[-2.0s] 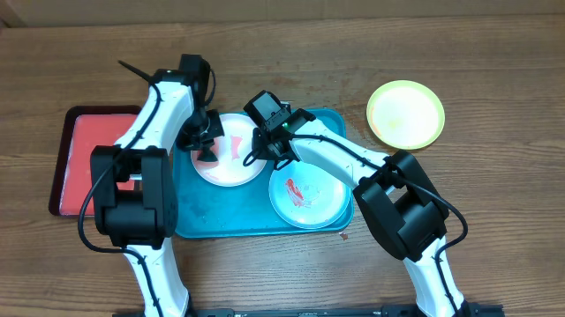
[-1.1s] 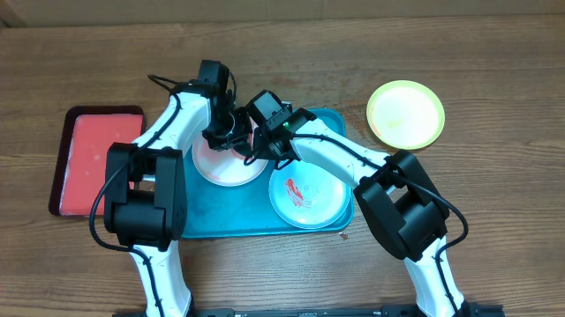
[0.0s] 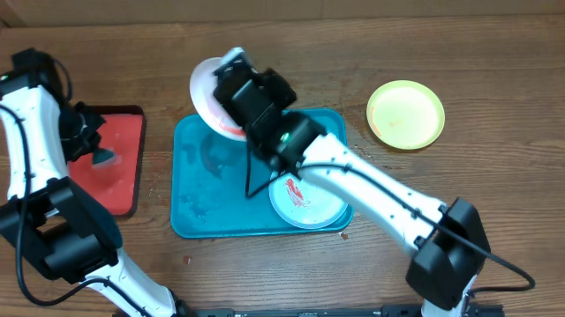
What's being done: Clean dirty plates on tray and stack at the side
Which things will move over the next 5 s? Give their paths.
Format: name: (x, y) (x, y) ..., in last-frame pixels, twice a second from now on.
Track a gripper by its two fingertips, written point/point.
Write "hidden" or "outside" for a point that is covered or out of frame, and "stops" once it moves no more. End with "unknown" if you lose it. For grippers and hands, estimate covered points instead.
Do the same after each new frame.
pale pink plate: (223, 100) (233, 99) (245, 140) (279, 82) (399, 72) (417, 98) (406, 114) stops
light blue plate: (310, 189) (310, 189) (310, 189) (310, 189) (310, 189) (310, 189) (310, 189) (310, 189) (309, 188) (309, 188) (275, 175)
green and pink sponge: (100, 152) (84, 159) (86, 158) (87, 158) (88, 157) (89, 156) stops
robot's left gripper: (92, 149)/(92, 149) (77, 158)/(77, 158) (79, 157)/(79, 156) (81, 156)/(81, 156) (83, 154)/(83, 154) (83, 153)/(83, 153) stops
robot's right gripper: (264, 82)/(264, 82) (236, 80)/(236, 80) (242, 116)/(242, 116) (322, 52)/(322, 52) (470, 87)/(470, 87) (459, 113)/(462, 114) (403, 109)/(418, 113) (332, 145)/(344, 135) (339, 165)/(348, 156) (341, 172)/(346, 167) (314, 159)/(315, 158)

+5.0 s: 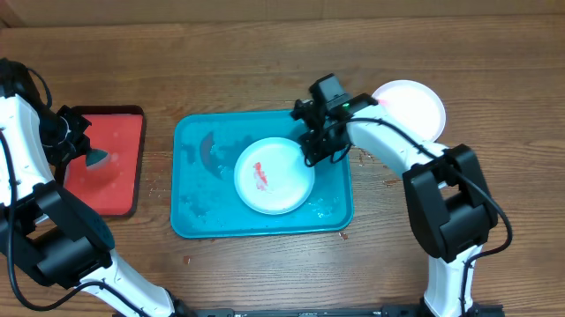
light blue plate: (275, 175) (269, 178) (261, 167) (258, 156) (259, 155) (260, 156) (261, 160) (261, 163) stops
green and pink sponge: (92, 153) (109, 144) (156, 133) (220, 133) (255, 147) (252, 154) (257, 150) (262, 154) (246, 163) (264, 160) (253, 184)
robot's left gripper: (86, 150)/(86, 150) (101, 140)/(101, 140) (148, 128)/(148, 128) (228, 119)/(228, 119) (260, 139)/(260, 139) (245, 151)/(245, 150) (251, 137)/(252, 137) (273, 153)/(273, 153) (235, 154)/(235, 154) (264, 153)/(265, 153) (248, 177)/(248, 177)
robot's right gripper: (314, 159)/(315, 158) (316, 171)/(328, 165) (305, 163)/(305, 163) (306, 160)/(307, 160) (306, 160)/(308, 160) (308, 162)/(308, 162) stops

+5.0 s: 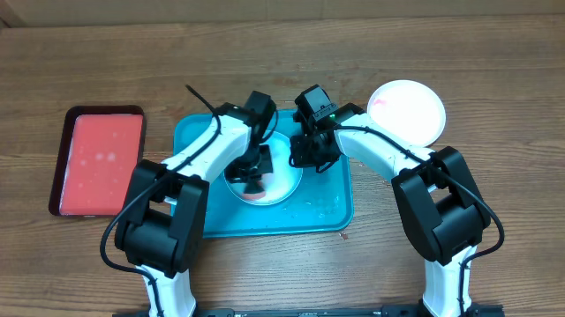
light blue plate: (263, 167) (260, 157) (258, 148) (256, 128) (252, 109) (245, 99) (242, 93) (226, 85) (246, 113) (358, 94) (419, 104)
green and pink sponge: (253, 184) (199, 165) (145, 145) (117, 147) (111, 157) (114, 161) (111, 162) stops
robot's left gripper: (248, 177)/(248, 177) (216, 152)/(217, 152) (151, 122)/(152, 122) (90, 146)/(90, 146) (102, 150)/(102, 149) (102, 157)/(107, 151) (93, 155)/(106, 142) (81, 159)/(111, 128) stops
robot's right gripper: (310, 166)/(310, 166) (307, 168)/(307, 168) (299, 144)/(299, 144) (296, 112)/(296, 112) (290, 93)/(290, 93) (267, 87)/(267, 87) (258, 79)/(258, 79) (242, 79)/(243, 79) (265, 106)/(265, 106) (424, 82)/(424, 82) (464, 131)/(464, 131)

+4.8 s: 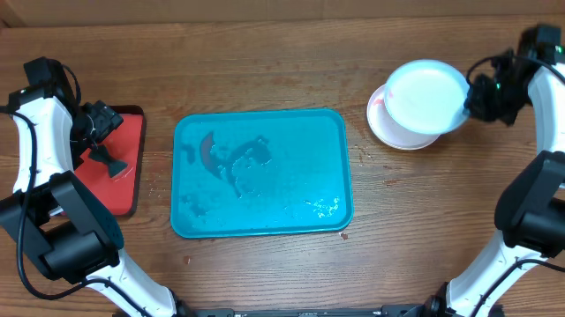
light blue plate: (427, 97) (407, 114) stops
robot's right gripper: (472, 115)/(472, 115) (442, 124)/(456, 131) (432, 103)/(472, 122) (367, 134)/(415, 129) (357, 149)/(405, 139) (362, 149)/(411, 139) (367, 158)/(415, 140) (378, 195)/(422, 176) (383, 185)/(431, 165) (395, 183)/(444, 173) (408, 178)/(459, 174)

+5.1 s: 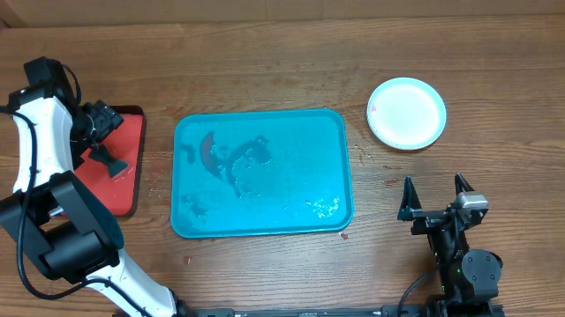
robot's left gripper: (82, 159)/(112, 127) (82, 159)/(112, 127) (82, 160)/(112, 128) (81, 147)/(112, 112) (116, 147)/(161, 127) (128, 191)/(173, 174) (133, 192)/(176, 179) (139, 193)/(182, 182) (145, 190)/(193, 184) stops

